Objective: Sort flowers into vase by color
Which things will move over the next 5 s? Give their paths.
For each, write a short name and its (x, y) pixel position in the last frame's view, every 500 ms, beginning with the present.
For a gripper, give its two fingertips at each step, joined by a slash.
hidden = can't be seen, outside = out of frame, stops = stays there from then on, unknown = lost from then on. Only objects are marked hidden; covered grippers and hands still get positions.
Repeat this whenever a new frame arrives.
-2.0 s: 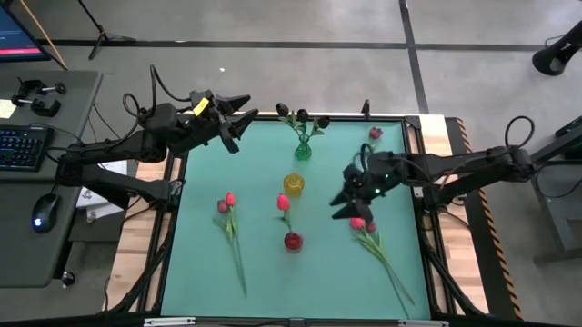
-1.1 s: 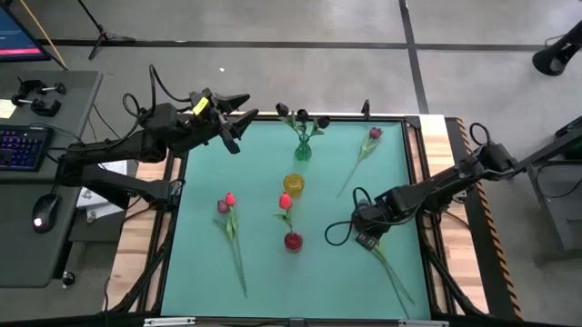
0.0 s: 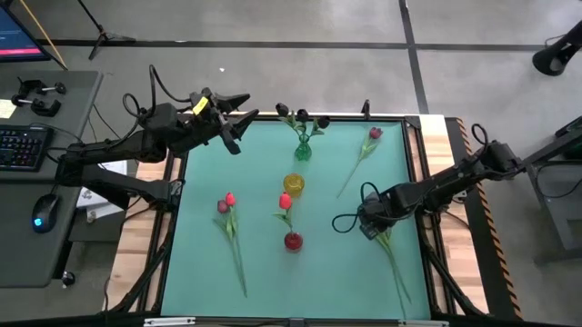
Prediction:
red tulip: (385, 245) (384, 240) (383, 237) (380, 233) (368, 223) (341, 201) (309, 181) (296, 193) (290, 199) (290, 203) (292, 208)
robot's right gripper: (378, 227)/(380, 225) (371, 223)/(384, 216) (371, 216)/(382, 210) (374, 218)/(381, 214) (364, 213)/(364, 212) (322, 168)/(322, 168) (306, 171)/(306, 171) (290, 187)/(290, 187) (285, 195)/(285, 195) (286, 200)/(286, 200) (290, 207)/(284, 196)

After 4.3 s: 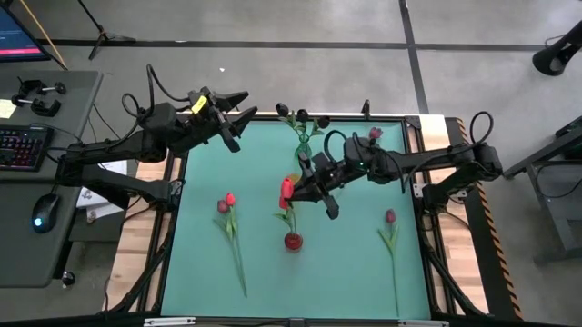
red tulip: (289, 202) (291, 206) (294, 211) stops
robot's left gripper: (249, 94)/(257, 107) (249, 94)/(257, 107) (249, 94)/(257, 107) (251, 99)/(258, 113) (229, 202)/(238, 208) (225, 230)/(239, 235) (236, 231)/(239, 231) (235, 230)/(236, 230) (235, 225)/(241, 226) (238, 219)/(244, 220) (238, 224)/(243, 224)
robot's right gripper: (285, 198)/(285, 198) (288, 203)/(285, 198) (299, 211)/(289, 194) (308, 188)/(298, 169) (321, 143)/(322, 124) (322, 133)/(327, 116) (324, 140)/(329, 124) stops

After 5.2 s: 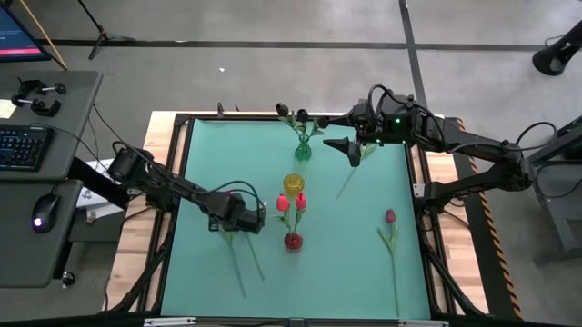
red tulip: (244, 227) (240, 192) (236, 158) (232, 131) (221, 150) (231, 186) (281, 226) (296, 211) stops
robot's left gripper: (240, 225)/(245, 224) (241, 223)/(243, 222) (244, 185)/(244, 185) (248, 144)/(248, 144) (227, 157)/(227, 157) (249, 217)/(249, 217) (289, 230)/(289, 230) (302, 215)/(302, 215) stops
robot's right gripper: (324, 141)/(329, 123) (324, 141)/(329, 123) (324, 141)/(329, 124) (324, 136)/(330, 120) (325, 145)/(330, 128) (322, 164)/(326, 151) (322, 166)/(328, 152) stops

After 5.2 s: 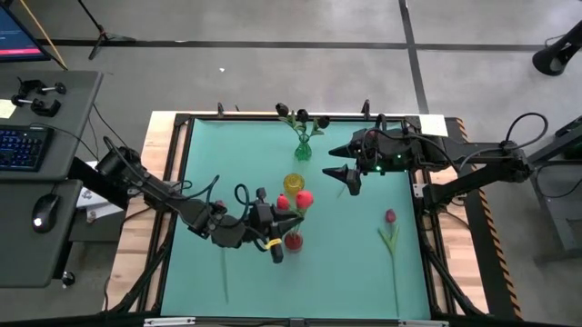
red tulip: (301, 208) (304, 221) stops
purple tulip: (391, 247) (391, 247) (391, 247) (391, 247) (391, 247) (391, 247) (378, 238) (342, 205) (306, 150) (298, 144) (297, 149)
robot's left gripper: (302, 214)/(303, 218) (299, 212)/(303, 226) (281, 206)/(284, 222) (265, 190)/(269, 208) (265, 189)/(270, 206) (266, 187)/(270, 204) (266, 187)/(270, 204) (263, 180)/(269, 195) (261, 174)/(266, 188) stops
robot's right gripper: (324, 170)/(330, 154) (324, 170)/(330, 154) (327, 171)/(332, 155) (363, 217)/(375, 207) (384, 247)/(400, 243) (382, 246)/(398, 242) (389, 241)/(391, 240) (338, 201)/(338, 200) (302, 150)/(302, 150) (292, 148)/(292, 148) (292, 154)/(293, 151)

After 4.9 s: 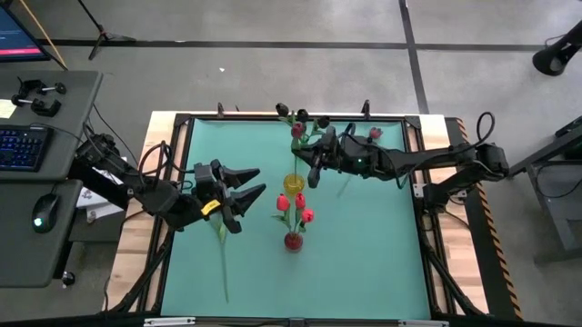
purple tulip: (296, 145) (301, 162) (316, 162) stops
purple tulip: (365, 153) (365, 153) (365, 153) (365, 153) (365, 153) (365, 153) (365, 153) (365, 153) (364, 152) (370, 147) (368, 139)
robot's left gripper: (260, 171)/(265, 184) (260, 172)/(265, 185) (259, 170)/(265, 185) (257, 167)/(264, 180) (257, 166)/(264, 180) (253, 144)/(263, 151) (265, 126)/(272, 135) (251, 114)/(258, 124) (250, 118)/(257, 128) (251, 117)/(257, 127) (254, 105)/(259, 113)
robot's right gripper: (293, 150)/(293, 149) (296, 171)/(301, 156) (325, 186)/(331, 169) (341, 188)/(347, 171) (333, 176)/(338, 159) (358, 162)/(372, 153) (363, 158)/(379, 163) (357, 148)/(372, 154) (361, 154)/(368, 156) (370, 143)/(370, 143) (369, 137)/(369, 137)

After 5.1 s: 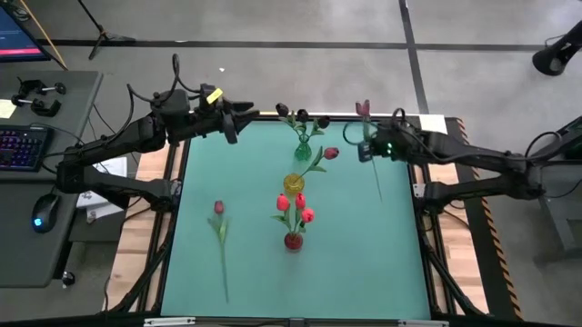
purple tulip: (318, 162) (317, 164) (316, 167) (315, 169) (315, 164) (315, 159) (313, 154) (308, 148) (306, 144) stops
purple tulip: (367, 137) (357, 145) (346, 153) (336, 162) (326, 163) (317, 165) (308, 164) (301, 160) (298, 158) (303, 159) (306, 160)
robot's left gripper: (254, 105)/(259, 111) (258, 111)/(264, 115) (273, 112)/(279, 117) (274, 109)/(279, 115) (274, 109)/(279, 115) (274, 110)/(279, 117) (275, 115)/(279, 122) stops
robot's right gripper: (368, 140)/(368, 140) (349, 161)/(349, 161) (340, 160)/(340, 160) (334, 169)/(334, 169) (348, 165)/(348, 165) (319, 173)/(319, 173) (297, 166)/(297, 166) (292, 164)/(292, 164) (292, 166)/(292, 166) (291, 170)/(292, 165) (306, 173)/(309, 158)

